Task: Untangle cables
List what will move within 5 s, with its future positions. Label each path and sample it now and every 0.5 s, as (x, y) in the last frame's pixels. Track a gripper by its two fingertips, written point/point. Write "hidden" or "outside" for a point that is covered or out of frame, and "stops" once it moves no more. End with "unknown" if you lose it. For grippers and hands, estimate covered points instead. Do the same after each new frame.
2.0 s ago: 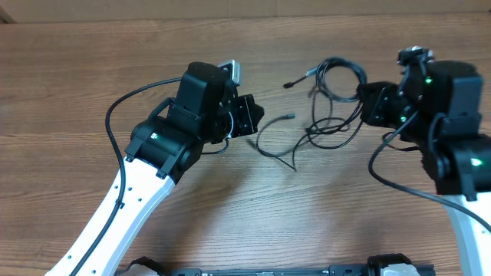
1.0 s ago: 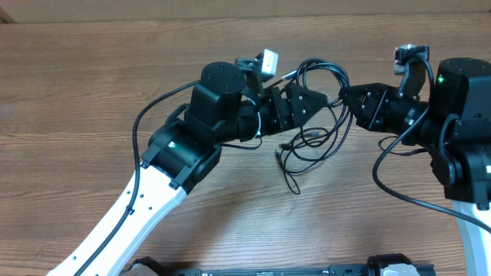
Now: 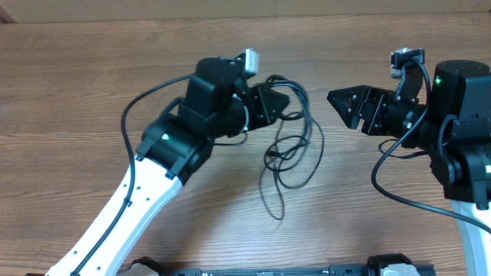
black cable with silver plugs: (295, 126) (276, 129) (276, 129) (276, 129) (267, 130) (262, 133) (265, 136) (270, 138) (274, 136) (277, 133) (278, 133)
black cable with black plugs: (290, 135) (262, 132) (262, 132) (262, 132) (247, 132) (236, 135) (240, 138) (247, 140) (253, 141) (259, 142) (260, 142)
thin black USB cable: (281, 169) (257, 170) (257, 170) (257, 170) (247, 171) (240, 172) (240, 172) (243, 172) (247, 172) (252, 173) (252, 173)
robot's left gripper: (285, 99)/(285, 99) (264, 97)/(264, 97) (264, 97)/(264, 97) (264, 98)/(264, 98) (255, 103)/(255, 103) (242, 105)/(242, 105) (250, 112)/(250, 112) (262, 115)/(262, 115) (268, 113)/(268, 113) (270, 110)/(270, 110) (271, 110)/(271, 110)
robot's right gripper: (331, 96)/(354, 98) (333, 64)/(356, 69) (348, 52)/(377, 55) (351, 87)/(381, 92) (299, 133)/(325, 135) (301, 126)/(333, 127) (296, 124)/(334, 126) (273, 121)/(306, 114) (280, 111)/(295, 101) (283, 106)/(294, 98) (287, 104)/(287, 104)

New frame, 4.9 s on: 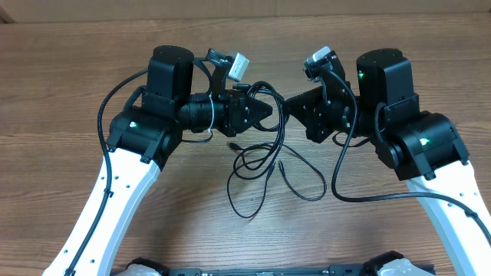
black cable with silver plugs: (278, 133) (280, 133) (278, 136) (274, 138) (277, 136) (283, 133) (288, 129) (283, 133) (282, 133) (290, 135) (288, 138)
black cable with black plugs: (259, 142) (261, 142) (257, 143) (249, 143) (253, 143) (262, 143) (270, 143) (268, 143) (267, 143) (275, 143) (270, 146)
thin black USB cable: (252, 173) (252, 173) (249, 173) (244, 173) (247, 173) (255, 172) (263, 172) (259, 172) (259, 172) (265, 172) (259, 173)
robot's left gripper: (271, 110)/(271, 110) (273, 110)/(273, 111) (269, 118)/(269, 118) (258, 112)/(258, 112) (268, 114)/(268, 114) (269, 112)/(269, 112) (274, 114)/(275, 114) (270, 116)/(270, 116) (273, 118)/(273, 118) (279, 123)/(279, 123) (276, 126)/(276, 126)
robot's right gripper: (286, 104)/(286, 104) (319, 96)/(319, 96) (286, 110)/(308, 99) (274, 121)/(292, 106) (280, 114)/(289, 106) (288, 107)/(289, 107) (330, 102)/(330, 102) (303, 107)/(318, 102) (292, 105)/(312, 98) (312, 95)/(335, 96) (301, 103)/(319, 98)

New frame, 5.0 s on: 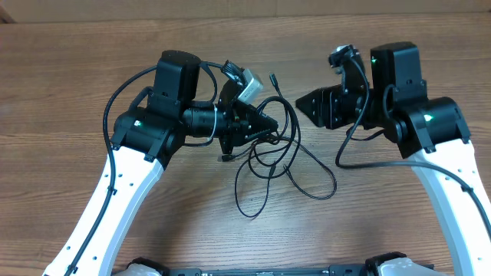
black cable with silver plugs: (288, 138) (286, 142) (276, 136) (281, 134) (294, 150) (302, 161) (302, 162) (302, 162) (300, 150) (303, 130) (335, 96)
black cable with black plugs: (270, 146) (267, 149) (259, 140) (266, 141) (274, 151) (278, 159) (278, 159) (278, 159) (282, 153) (289, 147) (298, 149)
thin black USB cable: (259, 173) (254, 171) (254, 169) (257, 169) (256, 175) (255, 182) (255, 183) (255, 183) (258, 172) (262, 161) (266, 165)
robot's left gripper: (276, 126)/(276, 126) (275, 127)/(275, 127) (257, 117)/(257, 117) (254, 107)/(262, 127) (193, 102)/(228, 114) (188, 113)/(225, 123) (177, 115)/(216, 119) (176, 116)/(216, 121) (177, 118)/(216, 121) (177, 122)/(216, 125) (176, 127)/(215, 130)
robot's right gripper: (301, 103)/(319, 98) (279, 123)/(291, 105) (280, 124)/(288, 104) (275, 118)/(275, 118) (301, 79)/(303, 79) (307, 112)/(332, 111) (278, 132)/(301, 128) (276, 155)/(289, 152) (275, 157)/(275, 157) (294, 73)/(294, 73) outside

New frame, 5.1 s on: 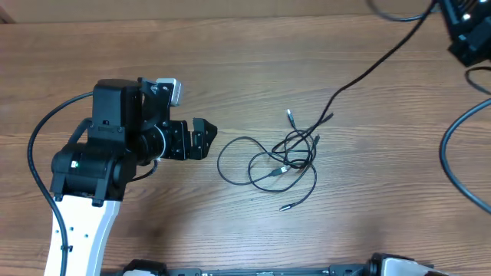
black cable with silver plugs: (347, 96) (380, 109) (377, 109) (376, 101) (378, 79) (353, 68) (316, 84) (317, 94) (395, 120) (478, 147) (472, 146)
black cable with black plugs: (299, 150) (310, 149) (309, 149) (308, 150) stops
thin black USB cable: (266, 165) (278, 169) (277, 170) (275, 172) (272, 169) stops
robot's left gripper: (176, 128)/(215, 130) (209, 126)/(239, 151) (306, 134)/(315, 170) (328, 159)/(328, 159) (348, 99)/(348, 99) (357, 48)/(357, 48) (359, 42)/(359, 42) (356, 35)/(366, 54) (325, 49)/(356, 89) (268, 106)/(301, 135) (240, 109)/(276, 133)
robot's right gripper: outside outside outside outside (476, 41)/(476, 41) (390, 62)/(391, 61) (338, 86)/(345, 74) (339, 69)/(339, 69) outside outside outside

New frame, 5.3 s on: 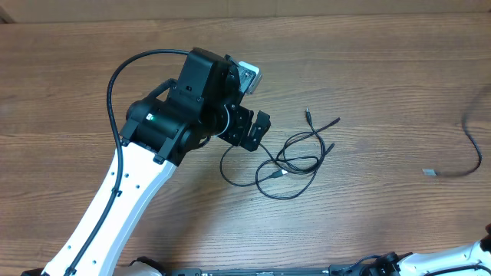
black cable with silver plugs: (468, 146) (460, 136) stops
black cable with black plugs: (305, 150) (305, 150) (305, 150) (305, 150) (305, 150) (304, 152) (304, 147) (320, 102) (324, 81) (330, 63) (345, 65)
thin black USB cable: (270, 168) (270, 168) (270, 168) (270, 168) (270, 168) (268, 167) (268, 160) (286, 134) (297, 124) (307, 101) (315, 118)
robot's left gripper: (230, 107)/(268, 126) (205, 104)/(246, 110) (186, 109)/(229, 110) (147, 110)/(190, 103) stops
robot's right gripper: outside (459, 78)/(474, 106) (335, 79)/(362, 90) (292, 130)/(320, 125) (294, 158)/(323, 149) (287, 167)/(313, 149) (300, 162)/(300, 162) (321, 73)/(321, 73) outside outside outside

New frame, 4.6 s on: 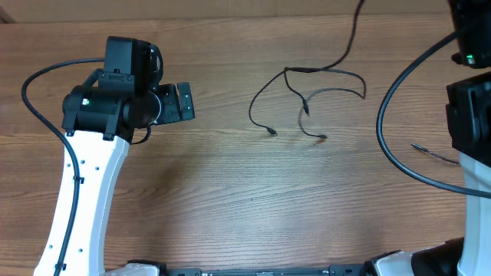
black cable with black plugs: (331, 60) (349, 66) (357, 69) (366, 72) (384, 74) (390, 76) (396, 78) (387, 76) (380, 71) (391, 74) (399, 92)
thin black USB cable: (308, 96) (316, 123) (320, 130) (325, 131) (338, 132) (343, 134) (347, 136) (333, 140) (315, 143) stops
robot's left gripper: (147, 111)/(190, 103) (147, 110)/(190, 103) (184, 104)/(221, 104) (265, 99)/(289, 121) (294, 106)/(312, 131) (303, 121)/(303, 121) (280, 100)/(291, 120) (301, 87)/(312, 119) (292, 111)/(297, 122) (288, 125)/(293, 136) (282, 128)/(293, 144)

